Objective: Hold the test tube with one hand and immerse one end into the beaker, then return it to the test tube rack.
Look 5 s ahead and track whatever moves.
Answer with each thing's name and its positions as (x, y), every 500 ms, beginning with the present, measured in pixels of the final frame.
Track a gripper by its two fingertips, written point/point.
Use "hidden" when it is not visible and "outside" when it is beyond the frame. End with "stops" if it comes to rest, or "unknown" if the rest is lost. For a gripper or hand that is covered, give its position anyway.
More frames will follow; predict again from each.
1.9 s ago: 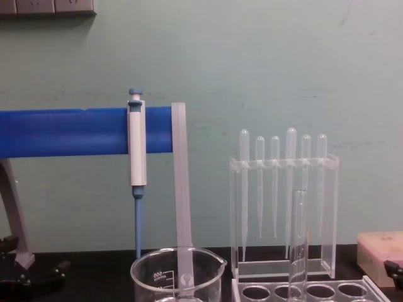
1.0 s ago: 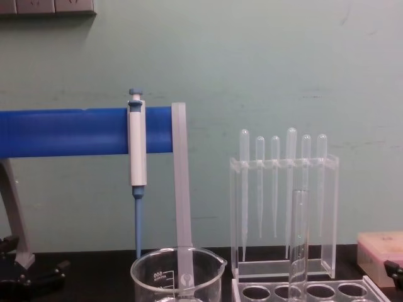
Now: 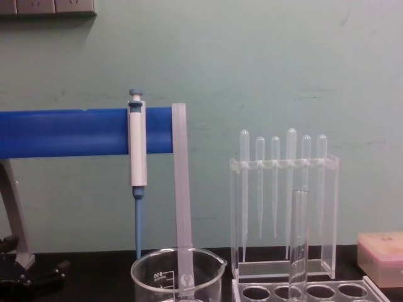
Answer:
glass test tube: (298, 276) (298, 276) (298, 276) (298, 276) (298, 276) (298, 276) (299, 275) (300, 271) (296, 265) (291, 255) (287, 231)
robot's right gripper: outside (368, 233)/(400, 221) (328, 248)/(357, 236) (304, 251)/(332, 241) (292, 240)/(320, 233) (289, 238)/(317, 232) (292, 237)/(313, 232) (301, 236)/(309, 234) (300, 235)/(307, 233) (284, 223)/(291, 219) (279, 202)/(287, 197)

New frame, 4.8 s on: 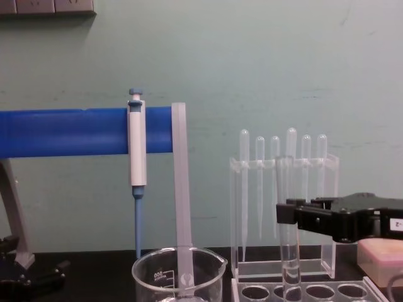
glass test tube: (290, 246) (282, 209) (270, 165) (233, 135) (199, 142) (181, 171) (181, 205) (181, 230) (180, 252) (179, 260) (179, 268)
robot's right gripper: (282, 214)/(290, 209) (274, 179)/(282, 174) (269, 136)/(277, 132) (232, 100)/(240, 98) (182, 111)/(190, 109) (175, 140)/(183, 137) (173, 175)/(181, 170) (174, 203)/(182, 197) (174, 221)/(182, 215) (171, 233)/(179, 225) (173, 239)/(181, 231)

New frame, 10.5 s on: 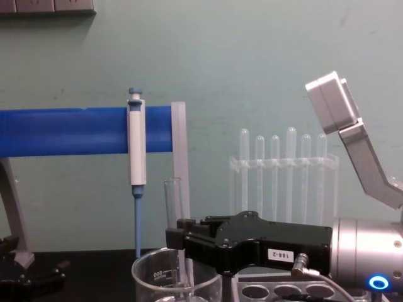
glass test tube: (179, 266) (179, 266) (179, 266) (179, 266) (179, 266) (179, 266) (179, 266) (179, 266) (179, 266) (178, 257) (180, 227)
robot's right gripper: (172, 237)/(180, 229) (172, 237)/(180, 230) (172, 237)/(180, 229) (172, 237)/(180, 229) (172, 237)/(180, 230) (172, 237)/(180, 229) (172, 237)/(180, 229) (172, 237)/(180, 229) (172, 237)/(180, 229) (172, 232)/(180, 225) (173, 199)/(181, 192)

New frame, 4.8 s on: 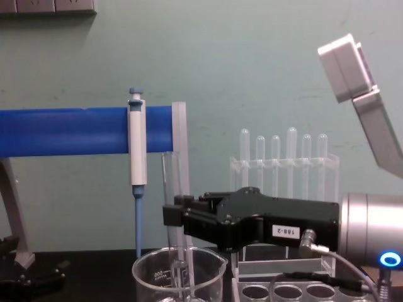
glass test tube: (177, 244) (184, 201) (210, 155) (273, 157) (345, 203) (339, 210) (326, 209) (311, 212) (298, 223) (300, 237) (304, 250)
robot's right gripper: (169, 215)/(178, 207) (177, 173)/(185, 166) (204, 126)/(211, 121) (268, 123)/(275, 118) (342, 168)/(347, 161) (340, 181)/(346, 172) (326, 183)/(332, 175) (311, 186)/(317, 179) (298, 195)/(303, 187) (300, 207)/(305, 199) (304, 223)/(310, 214)

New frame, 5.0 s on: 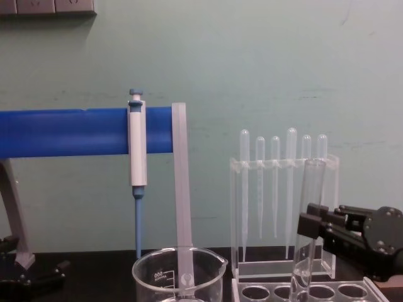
glass test tube: (304, 250) (302, 266) (300, 275) (301, 275) (302, 276) (303, 278) (304, 280) (303, 289) (302, 294) stops
robot's right gripper: (304, 223)/(310, 214) (301, 243)/(307, 233) (299, 253)/(305, 243) (300, 251)/(306, 240) (301, 251)/(307, 240) (304, 253)/(310, 242) (304, 255)/(310, 245) (301, 257)/(310, 242) (293, 268)/(315, 234) (289, 259)/(316, 215) (306, 220)/(336, 174)

